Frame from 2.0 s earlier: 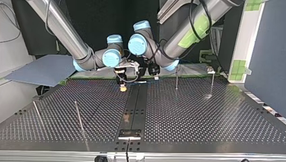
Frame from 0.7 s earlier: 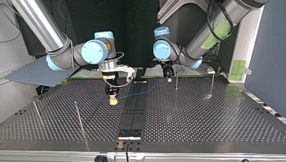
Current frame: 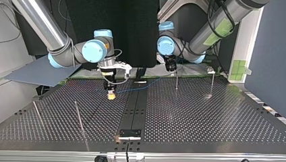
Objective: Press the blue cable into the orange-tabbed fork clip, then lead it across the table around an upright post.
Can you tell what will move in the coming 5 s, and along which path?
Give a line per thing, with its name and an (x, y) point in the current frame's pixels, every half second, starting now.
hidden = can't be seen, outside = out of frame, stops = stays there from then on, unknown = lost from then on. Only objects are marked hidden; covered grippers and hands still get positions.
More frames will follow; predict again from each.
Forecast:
blue cable: (146, 87) (143, 83) (144, 78) (146, 76) (147, 75) (147, 76) (147, 77) (147, 77) (147, 78) (147, 79) (147, 80)
robot's left gripper: (172, 74) (170, 72) (168, 69) (167, 68) (166, 69) (165, 73) (164, 74) (165, 77) (166, 79) stops
robot's right gripper: (112, 94) (110, 89) (110, 84) (112, 80) stops

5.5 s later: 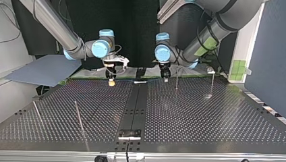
blue cable: (147, 81) (143, 89) (142, 99) (144, 105) (145, 112) (141, 113) (134, 117) (126, 119) (118, 121) (111, 122) (106, 121)
robot's left gripper: (166, 81) (167, 85) (168, 92) (169, 106) (168, 112) (164, 112) (152, 116) (139, 120) (127, 123) (121, 128) (112, 123)
robot's right gripper: (112, 82) (108, 89) (105, 96) (103, 101) (99, 110) (91, 118) (78, 122) (66, 124) (56, 123) (49, 122) (41, 122)

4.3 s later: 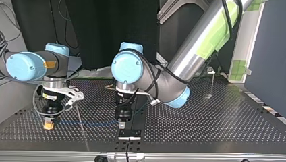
blue cable: (114, 123) (108, 121) (104, 122) (100, 119) (101, 114) (102, 111) (102, 111) (104, 111) stops
robot's left gripper: (122, 128) (115, 123) (108, 126) (107, 121) (108, 115) (110, 112) (112, 114) (115, 114) stops
robot's right gripper: (51, 122) (44, 122) (36, 122) (32, 121) (37, 117) (49, 108) (62, 99) (72, 90) (76, 82) (80, 75) (82, 69)

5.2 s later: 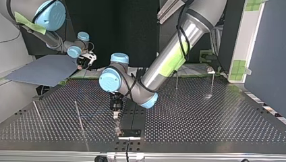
blue cable: (105, 110) (105, 109) (105, 107) (105, 107) (105, 106) (104, 105) (102, 103) (99, 102) (97, 100) (96, 100) (99, 100)
robot's left gripper: (116, 114) (116, 114) (119, 111) (123, 106) (123, 103) (117, 100) (105, 101) (91, 103) (88, 103) (88, 103) (97, 102)

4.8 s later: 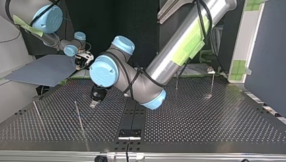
blue cable: (98, 100) (101, 101) (101, 101) (102, 102) (103, 102) (103, 103) (104, 103) stops
robot's left gripper: (93, 102) (100, 104) (101, 103) (105, 104) (112, 109) (115, 108) (118, 101) (122, 91) (126, 84) (135, 77) (140, 66)

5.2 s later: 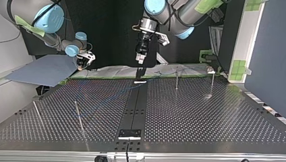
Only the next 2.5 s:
robot's left gripper: (140, 61) (145, 52) (152, 41) (155, 37) stops

